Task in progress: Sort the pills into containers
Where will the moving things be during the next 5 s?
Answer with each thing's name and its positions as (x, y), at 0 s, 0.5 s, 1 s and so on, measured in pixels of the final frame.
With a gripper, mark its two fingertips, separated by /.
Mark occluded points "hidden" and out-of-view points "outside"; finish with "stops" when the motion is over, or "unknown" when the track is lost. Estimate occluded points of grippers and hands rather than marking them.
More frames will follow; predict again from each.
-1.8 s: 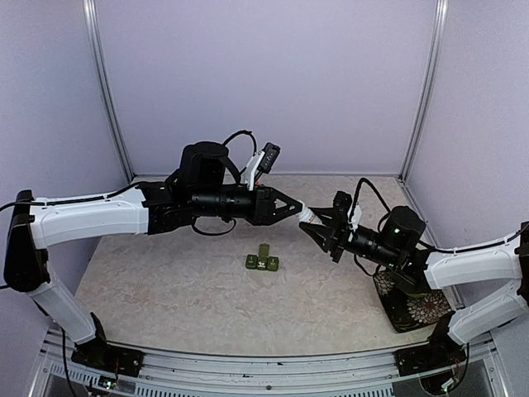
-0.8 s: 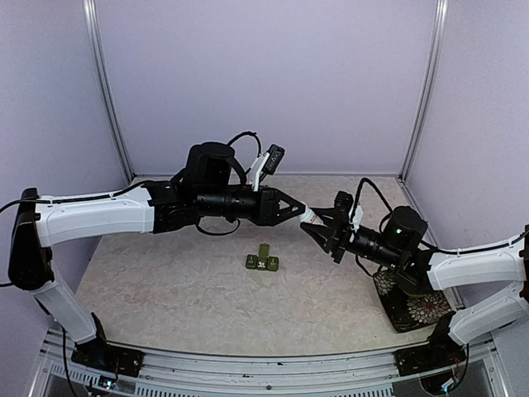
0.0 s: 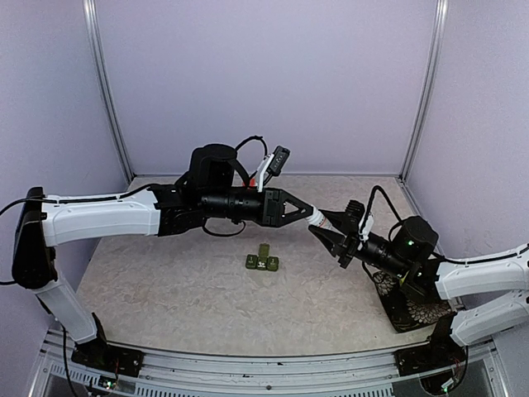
small white pill bottle: (321, 221) (321, 223) (318, 225) (311, 233) (303, 242) (300, 241) (309, 216) (307, 214) (302, 211) (297, 207) (288, 210)
robot's left gripper: (307, 211)/(312, 212) (306, 214)/(311, 216) (309, 216)/(311, 222) (305, 224)/(305, 234) (303, 238)/(299, 255) (294, 225)/(289, 266) (280, 204)/(292, 212) (283, 197)/(299, 197) (290, 194)/(305, 193) stops
robot's right gripper: (310, 226)/(317, 214) (308, 228)/(315, 217) (310, 234)/(314, 222) (306, 245)/(307, 234) (297, 256)/(295, 247) (298, 253)/(296, 243) (304, 222)/(309, 211) (299, 222)/(305, 212) (292, 220)/(299, 209) (292, 218)/(298, 207) (283, 214)/(290, 203)

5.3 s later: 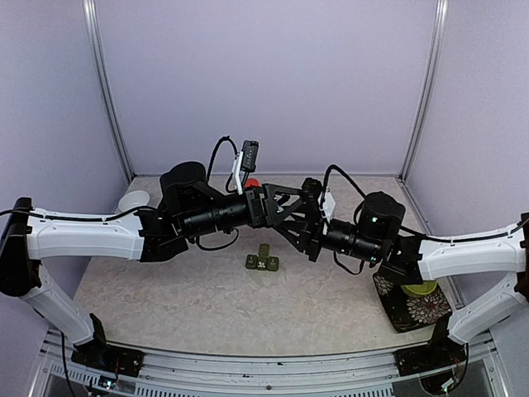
small white pill bottle: (283, 213) (283, 222) (296, 217) (301, 219) (303, 218) (304, 219) (305, 223) (301, 231) (303, 230) (296, 223) (266, 205)
robot's left gripper: (290, 195)/(307, 195) (280, 189)/(299, 189) (276, 201)/(295, 198) (285, 213)/(299, 208) (289, 216)/(298, 213) (292, 216)/(297, 214) (291, 222)/(293, 225) (290, 217)/(295, 223) (295, 227)/(300, 231) (294, 226)/(298, 229) (251, 201)/(259, 200)
robot's right gripper: (272, 223)/(279, 212) (275, 230)/(280, 218) (292, 223)/(299, 210) (293, 227)/(301, 214) (295, 225)/(303, 212) (295, 226)/(304, 213) (296, 234)/(303, 222) (294, 241)/(300, 229) (295, 238)/(302, 226) (294, 240)/(303, 223) (298, 244)/(323, 211)

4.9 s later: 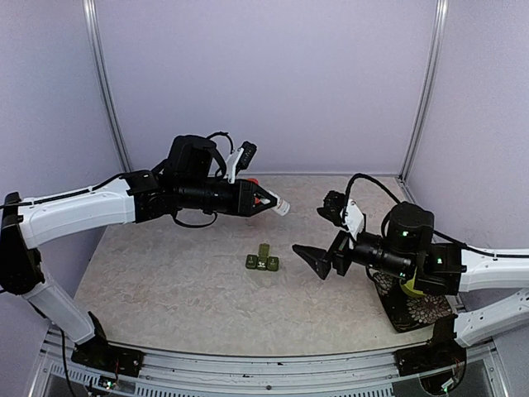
small white pill bottle: (276, 203) (235, 214) (211, 221) (209, 218) (208, 218) (209, 219) (211, 219) (234, 216) (258, 212) (262, 211) (265, 213)
robot's left gripper: (267, 201)/(274, 201) (225, 208)/(234, 207) (205, 221)/(214, 219) (204, 217)/(212, 216) (203, 216)/(212, 215) (201, 218)/(215, 216) (207, 216)/(215, 214) (237, 203)/(245, 202) (255, 210)/(263, 210) (258, 208)/(267, 208) (260, 211)/(272, 212)
robot's right gripper: (294, 247)/(319, 211) (301, 243)/(328, 211) (302, 242)/(328, 211) (302, 243)/(328, 212) (300, 245)/(327, 214) (301, 248)/(327, 217) stops

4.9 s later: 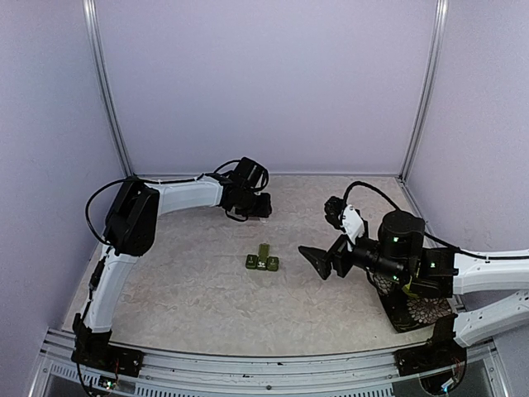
robot's left gripper: (260, 212)/(271, 212) (260, 198)/(280, 198) (233, 201)/(263, 204) (213, 239)/(239, 242) (216, 248)/(242, 251) (221, 257)/(246, 261) (223, 256)/(248, 260) (227, 254)/(251, 257) (227, 254)/(250, 257) (225, 257)/(248, 260) (228, 258)/(251, 262)
robot's right gripper: (300, 248)/(327, 219) (301, 246)/(325, 218) (293, 224)/(312, 203) (280, 227)/(296, 218) (264, 240)/(280, 236) (258, 242)/(274, 240) (256, 249)/(272, 248) (254, 247)/(266, 246) (256, 246)/(265, 245) stops

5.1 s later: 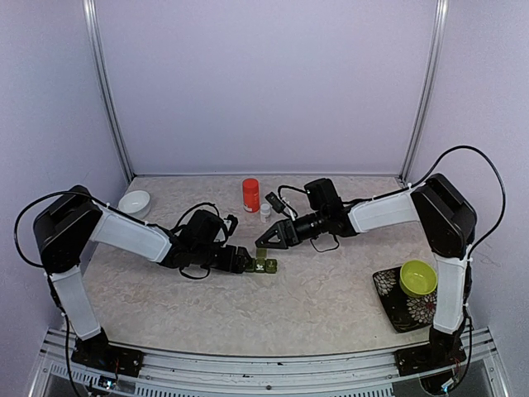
robot's left gripper: (228, 258)/(251, 262) (227, 259)/(250, 263) (226, 260)/(249, 264) (228, 259)/(249, 263) (227, 257)/(249, 261) (231, 266)/(248, 269) (237, 267)/(251, 269) (239, 269)/(251, 271) (238, 268)/(249, 269) (239, 264)/(250, 264) (242, 261)/(250, 261)

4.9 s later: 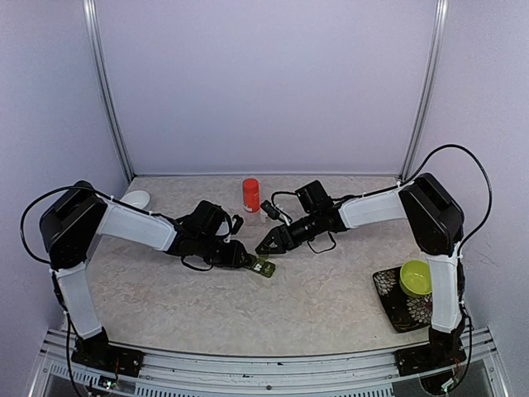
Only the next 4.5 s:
robot's left gripper: (242, 262)/(250, 262) (245, 258)/(250, 258) (246, 258)/(251, 258) (247, 257)/(252, 257) (247, 257)/(252, 257) (247, 257)/(252, 257) (247, 257)/(252, 257) (247, 257)/(252, 257) (238, 256)/(252, 256) (231, 247)/(249, 247)
robot's right gripper: (257, 252)/(265, 250) (259, 253)/(265, 250) (259, 254)/(264, 252) (259, 258)/(261, 257) (258, 266)/(260, 266) (255, 266)/(257, 265) (252, 267)/(254, 266) (253, 267)/(255, 266) (260, 260)/(269, 253) (273, 278)/(287, 266)

